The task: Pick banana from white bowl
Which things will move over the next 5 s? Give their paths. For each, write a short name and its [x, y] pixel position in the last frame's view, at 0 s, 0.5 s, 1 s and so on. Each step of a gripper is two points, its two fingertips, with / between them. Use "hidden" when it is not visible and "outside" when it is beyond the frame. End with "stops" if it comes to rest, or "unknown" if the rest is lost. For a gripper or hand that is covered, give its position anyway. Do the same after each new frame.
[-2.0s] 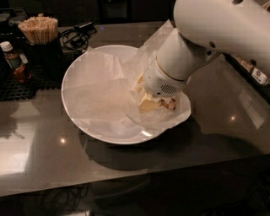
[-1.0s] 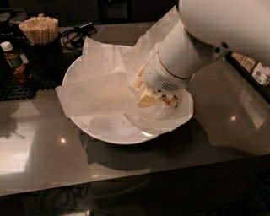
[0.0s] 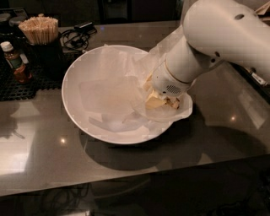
yellow banana: [146, 96] [144, 92] [145, 83] [145, 82] [145, 82] [145, 93] stops
white bowl: [121, 94] [124, 94] [131, 91] [131, 91] [131, 91] [133, 88] [135, 86] stops
white paper liner: [138, 82] [138, 79] [140, 70] [140, 70] [140, 70] [142, 80] [144, 80] [145, 82] stops
robot gripper: [146, 107]/[141, 92] [146, 104]/[141, 87] [149, 94]/[144, 78] [151, 93]/[143, 76] [153, 92]/[143, 75] [150, 104]/[140, 70] [147, 105]/[142, 63] [146, 97]/[143, 64] [144, 81]/[143, 72] [144, 82]/[143, 74] [145, 86]/[143, 77]

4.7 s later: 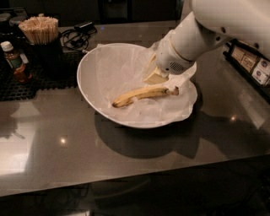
robot gripper: [144, 83]/[143, 75] [145, 87]/[143, 79] [146, 92]/[144, 83] [147, 101]/[144, 78] [146, 100]/[144, 80] [146, 100]/[144, 83] [147, 104]/[146, 83] [149, 107]/[148, 83] [149, 105]/[148, 85] [149, 103]/[148, 87] [150, 103]/[150, 89]

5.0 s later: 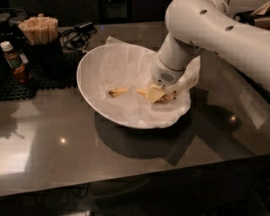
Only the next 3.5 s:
yellow banana: [143, 93] [142, 92] [143, 93] [146, 91] [150, 80] [150, 66] [151, 57] [152, 61]
white paper liner: [145, 84] [144, 84] [146, 85] [148, 85] stops
robot gripper: [150, 103]/[150, 89] [150, 102]/[148, 89] [148, 101]/[149, 88] [148, 98]/[152, 83] [152, 88]/[157, 73] [151, 76]/[157, 59] [152, 69]/[158, 51] [152, 72]/[158, 52]

